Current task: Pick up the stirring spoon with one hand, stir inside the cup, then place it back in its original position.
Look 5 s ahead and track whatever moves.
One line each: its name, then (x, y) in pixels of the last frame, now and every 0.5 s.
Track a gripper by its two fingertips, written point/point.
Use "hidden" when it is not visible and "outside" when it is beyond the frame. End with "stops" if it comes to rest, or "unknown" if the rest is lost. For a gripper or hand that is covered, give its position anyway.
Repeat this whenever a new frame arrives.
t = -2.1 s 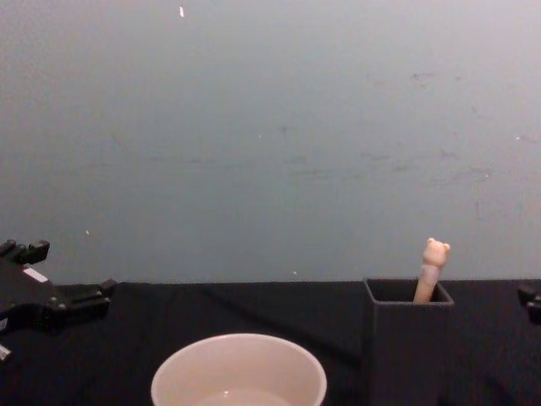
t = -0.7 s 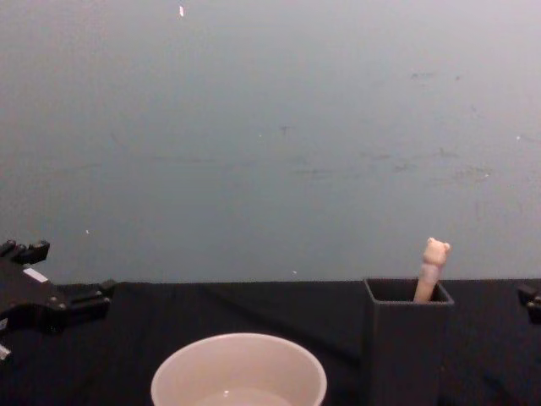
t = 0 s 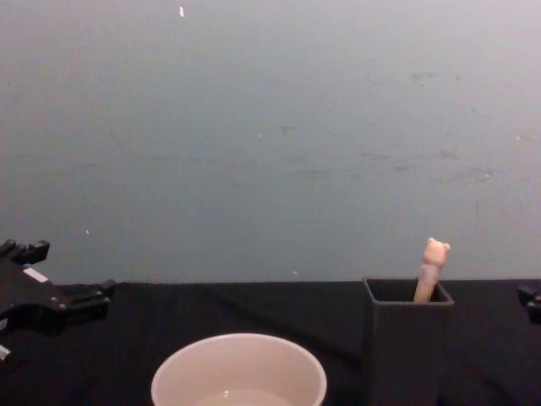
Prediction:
spoon with bear-shaped handle: (414, 327) (414, 327) (414, 327) (414, 327) (414, 327) (414, 327) (414, 326) (411, 321) (409, 316) (407, 296) (411, 219)
robot's right gripper: (529, 294)/outside (529, 293)/outside (510, 263)/outside (459, 268)/(507, 252) (414, 263)/(464, 251) (403, 263)/(454, 250) (408, 261)/(449, 251) (422, 258)/(440, 254) (421, 256)/(432, 253) (413, 229)/(424, 225) (439, 125)/(451, 122)

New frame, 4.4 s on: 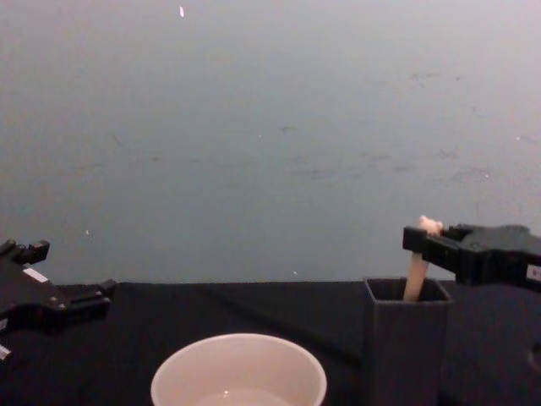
spoon with bear-shaped handle: (407, 311) (410, 235) (413, 158) (339, 193) (275, 266) (257, 321) (254, 340) (265, 336) (283, 338) (254, 347) (243, 343)
robot's right gripper: (412, 237)/(424, 233) (435, 140)/(447, 137) (433, 80)/(445, 78) (340, 107)/(352, 103) (278, 189)/(289, 180) (253, 251)/(264, 240) (247, 274)/(258, 262) (255, 270)/(266, 258) (286, 275)/(296, 263) (244, 300)/(255, 286) (236, 268)/(248, 257)

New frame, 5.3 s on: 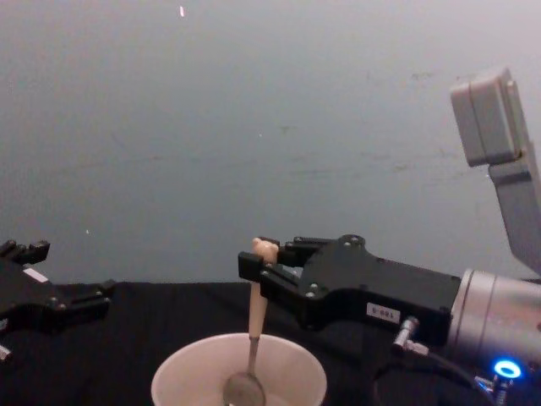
spoon with bear-shaped handle: (254, 329) (284, 328) (256, 344) (248, 338) (259, 319) (275, 319) (255, 326) (235, 333) (254, 328) (270, 331) (266, 358)
robot's right gripper: (247, 263)/(259, 252) (278, 263)/(289, 252) (257, 289)/(269, 276) (231, 265)/(243, 254) (248, 251)/(260, 241) (277, 252)/(289, 241) (243, 285)/(255, 272) (228, 265)/(240, 254) (252, 253)/(264, 244) (269, 257)/(281, 247) (256, 299)/(267, 286)

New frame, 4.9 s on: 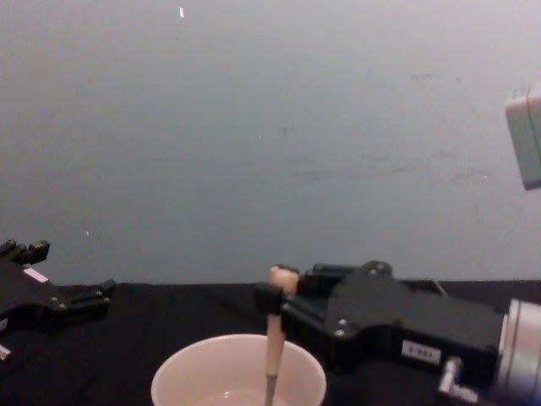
spoon with bear-shaped handle: (273, 361) (238, 346) (234, 326) (252, 304) (276, 272) (328, 202) (380, 148) (419, 169) (424, 211) (409, 272) (404, 313)
robot's right gripper: (267, 290)/(278, 277) (219, 282)/(232, 270) (229, 262)/(242, 253) (246, 257)/(258, 248) (268, 192)/(280, 185) (315, 99)/(327, 93) (389, 68)/(401, 63) (431, 92)/(442, 86) (432, 128)/(443, 122) (407, 196)/(417, 188) (395, 244)/(405, 236)

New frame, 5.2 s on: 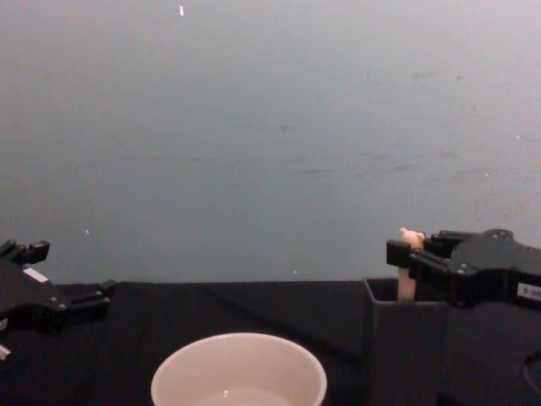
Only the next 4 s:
robot's right gripper: (395, 250)/(405, 242) (399, 253)/(409, 245) (389, 256)/(413, 240) (379, 264)/(423, 233) (379, 257)/(426, 225) (442, 160)/(505, 141) (452, 276)/(515, 255) (450, 297)/(512, 273) (450, 294)/(512, 271)

